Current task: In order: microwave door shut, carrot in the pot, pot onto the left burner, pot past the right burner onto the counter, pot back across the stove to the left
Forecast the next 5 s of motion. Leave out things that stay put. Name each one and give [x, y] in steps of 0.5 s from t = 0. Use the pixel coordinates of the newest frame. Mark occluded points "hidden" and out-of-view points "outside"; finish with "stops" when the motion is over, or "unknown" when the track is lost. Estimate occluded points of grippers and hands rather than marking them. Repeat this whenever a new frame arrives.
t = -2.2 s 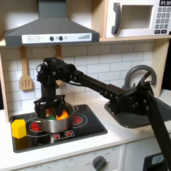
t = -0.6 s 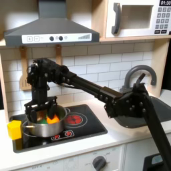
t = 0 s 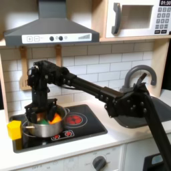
orange toy carrot: [54, 119] [55, 119] [55, 119] [52, 119] [52, 119] [52, 119] [52, 119] [51, 120] [48, 121] [48, 121] [46, 121]
green block: [42, 124] [42, 124] [42, 124] [41, 123] [41, 123] [41, 123] [41, 123] [39, 124] [35, 125] stops
gripper: [41, 121] [41, 123] [41, 123] [43, 116] [43, 112] [44, 112] [45, 116] [46, 118] [44, 121] [45, 121] [45, 119]

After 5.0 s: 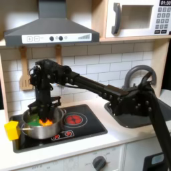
steel pot: [43, 122] [43, 122] [43, 122] [43, 122] [43, 122] [43, 122] [43, 122] [43, 122] [47, 121] [51, 119] [57, 117]
orange toy carrot: [46, 121] [46, 121] [45, 121] [45, 121] [45, 121] [46, 121] [46, 121] [47, 120] [51, 119] [55, 117] [62, 115]
green block: [35, 125] [35, 125] [35, 125] [35, 125] [35, 125] [35, 125] [35, 125] [35, 125] [39, 123] [42, 122] [49, 119]
gripper: [45, 119] [46, 117] [47, 113] [47, 110] [49, 107] [48, 110] [47, 115] [48, 118] [52, 117] [56, 117] [63, 115]

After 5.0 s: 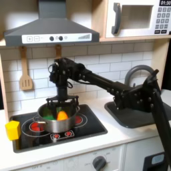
steel pot: [57, 117] [65, 115] [72, 113] [80, 111] [85, 110] [89, 110] [90, 109] stops
orange toy carrot: [62, 115] [69, 113] [76, 111] [84, 109] [89, 108] [92, 108] stops
green block: [49, 119] [57, 117] [64, 114] [72, 112] [77, 111] [81, 110] [82, 110] stops
gripper: [63, 115] [70, 113] [77, 111] [84, 109] [90, 108] [94, 108] [96, 108] [96, 99] [89, 95] [86, 103] [82, 106]

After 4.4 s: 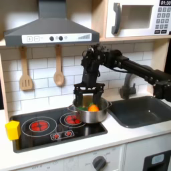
gripper: [87, 101] [83, 105] [78, 105] [74, 101] [69, 99] [63, 102] [62, 106] [60, 101] [60, 97] [61, 92] [61, 89]

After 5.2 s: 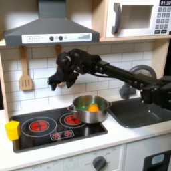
gripper: [60, 87] [59, 85] [61, 82] [60, 81] [60, 78] [59, 75] [59, 72] [58, 73] [57, 73] stops

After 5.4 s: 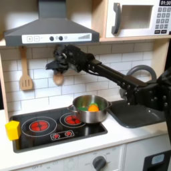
wooden spoon: [58, 65] [59, 66] [59, 65] [60, 65] [62, 65] [62, 66] [60, 66] [58, 66] [59, 66] stops
gripper: [58, 72] [59, 72] [59, 71] [59, 70] [61, 67] [62, 63] [64, 64] [72, 74] [82, 86] [89, 94] [89, 108]

